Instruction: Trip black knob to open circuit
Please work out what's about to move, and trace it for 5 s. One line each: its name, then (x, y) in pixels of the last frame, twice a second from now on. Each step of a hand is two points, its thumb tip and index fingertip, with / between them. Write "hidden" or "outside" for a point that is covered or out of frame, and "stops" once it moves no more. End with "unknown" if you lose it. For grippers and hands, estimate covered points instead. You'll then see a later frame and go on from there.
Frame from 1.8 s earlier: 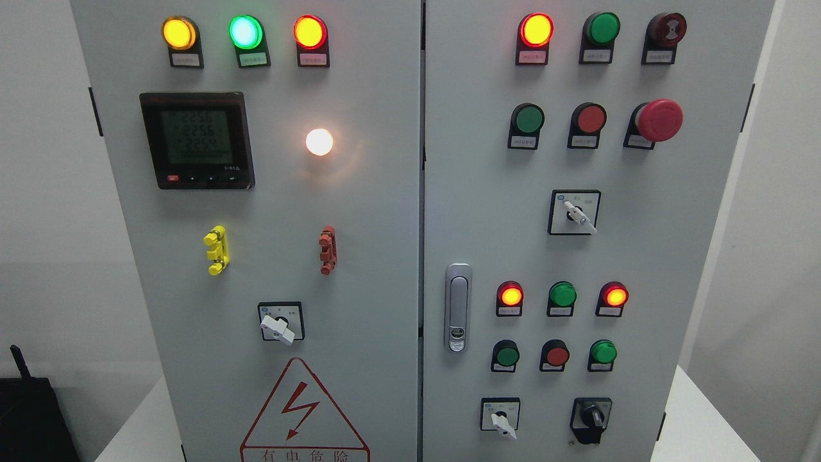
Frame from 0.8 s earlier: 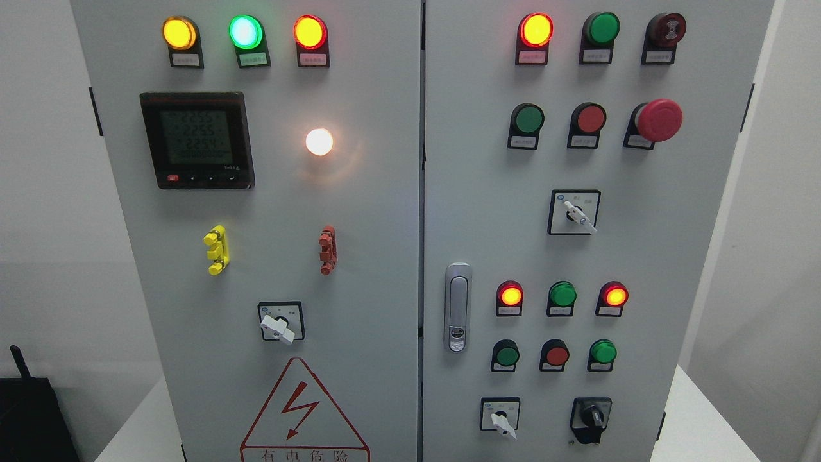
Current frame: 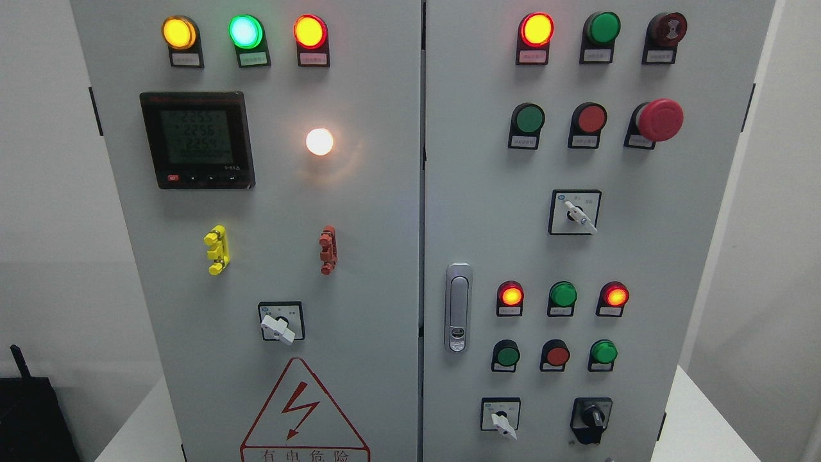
robot hand: (600, 461)/(608, 459) (595, 461)/(603, 441) (594, 461)/(602, 436) (593, 461)/(602, 434) (593, 461)/(601, 432) (592, 461)/(600, 432) (591, 461)/(599, 432) stops

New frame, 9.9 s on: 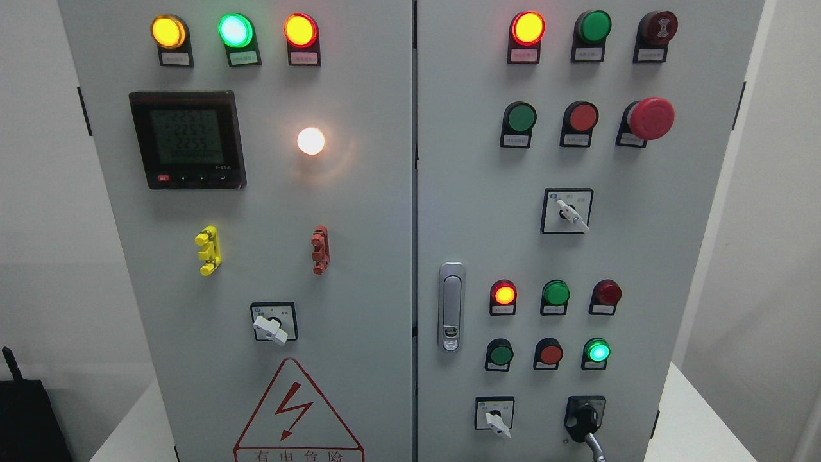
robot hand: (576, 461)/(588, 435) (579, 461)/(589, 435) (582, 461)/(593, 436) (587, 461)/(596, 437) (591, 461)/(600, 438) (597, 461)/(604, 434) (603, 461)/(611, 436) outside outside outside outside

